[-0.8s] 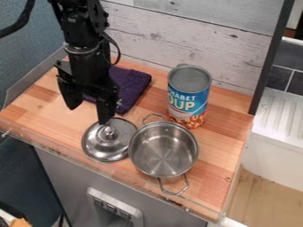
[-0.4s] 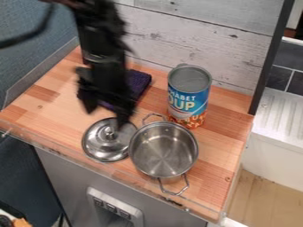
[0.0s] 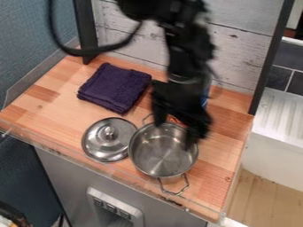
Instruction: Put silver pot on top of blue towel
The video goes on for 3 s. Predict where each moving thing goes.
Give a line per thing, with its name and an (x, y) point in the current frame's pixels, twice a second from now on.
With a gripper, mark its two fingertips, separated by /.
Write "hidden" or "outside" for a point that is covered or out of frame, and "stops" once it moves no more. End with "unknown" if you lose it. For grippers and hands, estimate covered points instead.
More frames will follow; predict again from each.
silver pot: (163, 151) (165, 150) (157, 142) (134, 121) (111, 100) (106, 81) (107, 75)
black robot gripper: (158, 126)/(188, 148) (175, 153)/(202, 172) (177, 159)/(199, 174) (157, 131)/(172, 141) (138, 104)/(145, 109) (127, 83)/(134, 87) (128, 78)/(134, 82)

